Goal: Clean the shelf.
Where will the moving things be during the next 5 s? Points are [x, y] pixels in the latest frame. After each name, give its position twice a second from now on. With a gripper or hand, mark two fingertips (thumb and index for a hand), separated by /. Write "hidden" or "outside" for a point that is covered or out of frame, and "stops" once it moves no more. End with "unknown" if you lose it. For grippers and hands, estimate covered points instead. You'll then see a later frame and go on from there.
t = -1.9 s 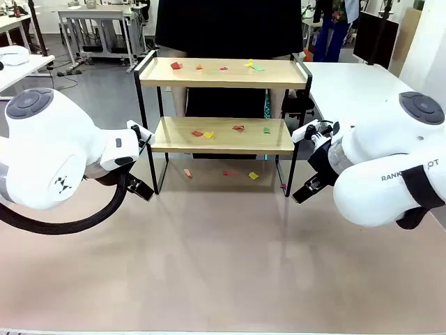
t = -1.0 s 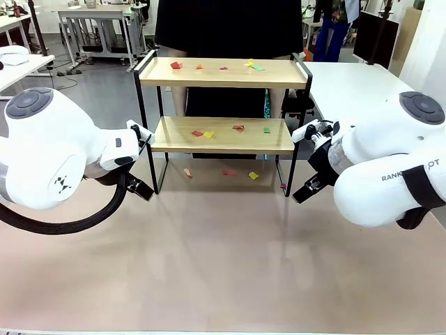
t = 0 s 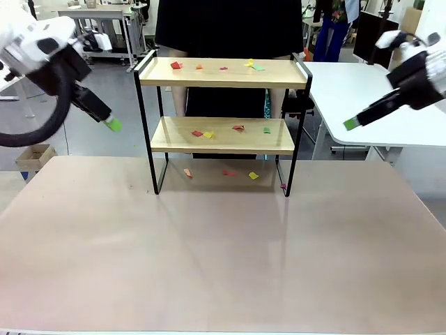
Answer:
turquoise microfiber duster: [266, 124] [266, 124] [266, 124] [266, 124] [266, 124] [266, 124] [266, 124] [266, 124] [266, 124] [266, 124] [271, 115]
robot's left gripper: [114, 128]/[102, 119] [72, 132]/[78, 125] [67, 133]/[73, 126] [66, 130]/[73, 125] [55, 114]/[71, 110] [66, 118]/[81, 107] [63, 123]/[76, 109] [61, 124]/[74, 111] stops
robot's right gripper: [366, 116]/[350, 126] [380, 120]/[378, 131] [377, 129]/[377, 142] [379, 128]/[383, 140] [395, 116]/[406, 124] [395, 115]/[406, 125] [399, 118]/[406, 131] stops

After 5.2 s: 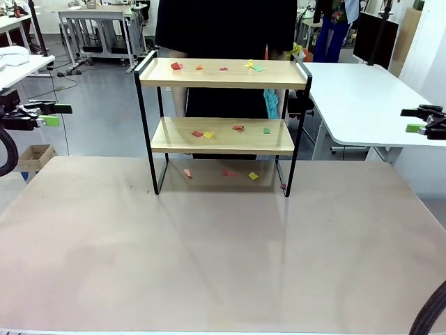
turquoise microfiber duster: [272, 112] [316, 85] [321, 86] [324, 86] [322, 85] [319, 84] stops
hand on the right: outside [325, 84]/[319, 103] [332, 88]/[323, 107] [336, 87]/[327, 106] [333, 86]/[325, 105] [331, 85]/[322, 104] stops
robot's right gripper: [400, 115]/[406, 127] [400, 115]/[406, 127] [400, 115]/[406, 127] [400, 115]/[406, 127] [407, 101]/[412, 113] [414, 54]/[407, 61] [388, 54]/[368, 59] [383, 63]/[362, 69] [382, 62]/[359, 68] [367, 86]/[341, 90] [359, 101]/[332, 105]

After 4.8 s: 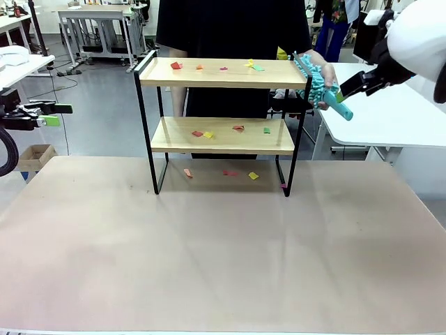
turquoise microfiber duster: [316, 84] [317, 84] [317, 84] [317, 84] [317, 86] [318, 89] [319, 92] [321, 94] [324, 93] [336, 102] [362, 126]
robot's right gripper: [363, 97]/[336, 101] [358, 106]/[330, 110] [347, 113]/[329, 115] [342, 114]/[332, 115] [341, 112]/[337, 113] [347, 114]/[343, 114] [344, 115]/[340, 116] [345, 115]/[340, 116] [345, 116]/[340, 116] [379, 110]/[375, 111] outside/[443, 124]

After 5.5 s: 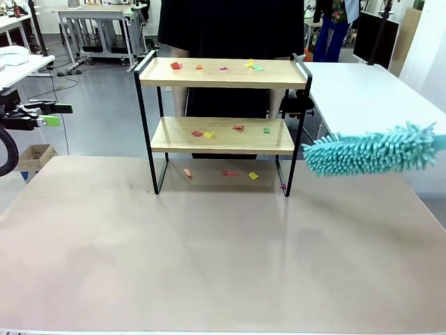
turquoise microfiber duster: [387, 150] [378, 208] [374, 222] [371, 230] [371, 230] [371, 230] [371, 230] [371, 230] [364, 226] [313, 193] [270, 183]
robot's right gripper: outside outside outside outside outside outside outside outside outside [394, 191]/[393, 193] [332, 196]/[329, 197]

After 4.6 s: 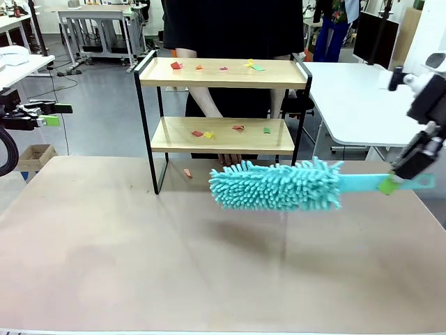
turquoise microfiber duster: [301, 185] [263, 183] [264, 183] [241, 189] [215, 182] [200, 179] [196, 175] [196, 173] [202, 167] [195, 166] [185, 165]
robot's right gripper: [379, 189]/[378, 191] [327, 198]/[323, 200] [328, 199]/[325, 201] [296, 207]/[293, 208] [254, 205]/[250, 206] [224, 204]/[219, 204] [213, 196]/[208, 196] [212, 197]/[207, 197] [211, 192]/[205, 191] [192, 192]/[187, 192] [170, 191]/[165, 191]

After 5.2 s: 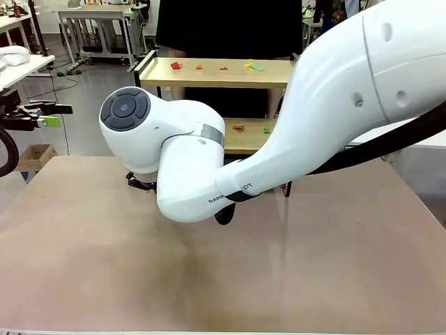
turquoise microfiber duster: [181, 165] [179, 169] [178, 170] [183, 173] [193, 177] [223, 178] [263, 181] [280, 177] [279, 178] [272, 176] [257, 174]
robot's right gripper: [166, 192]/[161, 192] [165, 199]/[161, 198] [166, 200]/[161, 200] [167, 202]/[163, 202] [185, 212]/[181, 212] [224, 212]/[220, 212] [267, 217]/[263, 216] [285, 214]/[280, 213] [283, 214]/[278, 213] [276, 207]/[271, 205] [264, 206]/[260, 205]

